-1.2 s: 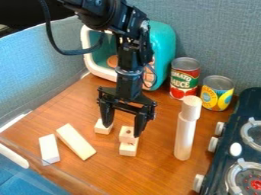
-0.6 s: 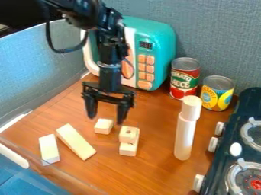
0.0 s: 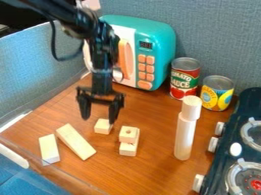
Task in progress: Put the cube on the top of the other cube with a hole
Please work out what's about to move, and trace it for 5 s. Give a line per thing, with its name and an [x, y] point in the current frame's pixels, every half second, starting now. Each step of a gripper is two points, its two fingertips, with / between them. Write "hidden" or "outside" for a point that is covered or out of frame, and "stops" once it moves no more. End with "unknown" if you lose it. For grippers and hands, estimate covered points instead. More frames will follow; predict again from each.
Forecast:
plain wooden cube: [104, 126] [103, 126] [98, 126] [106, 124] [123, 121] [120, 123] [111, 124] [119, 122] [123, 125] [124, 127] [125, 128]
black robot gripper: [85, 119]/[111, 124] [92, 125]/[116, 130] [89, 124]/[110, 128] [98, 121]/[117, 127] [114, 118]/[134, 126] [112, 120]/[132, 127] [102, 122]/[122, 127] [110, 120]/[130, 125] [114, 124]/[133, 129] [115, 126]/[135, 130] [114, 124]/[137, 129]

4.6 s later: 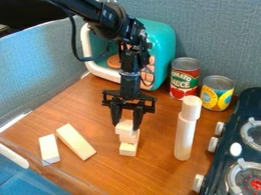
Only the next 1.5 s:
black robot gripper: [115, 126]/[135, 130] [114, 123]/[137, 128] [112, 121]/[139, 126] [110, 119]/[140, 124]

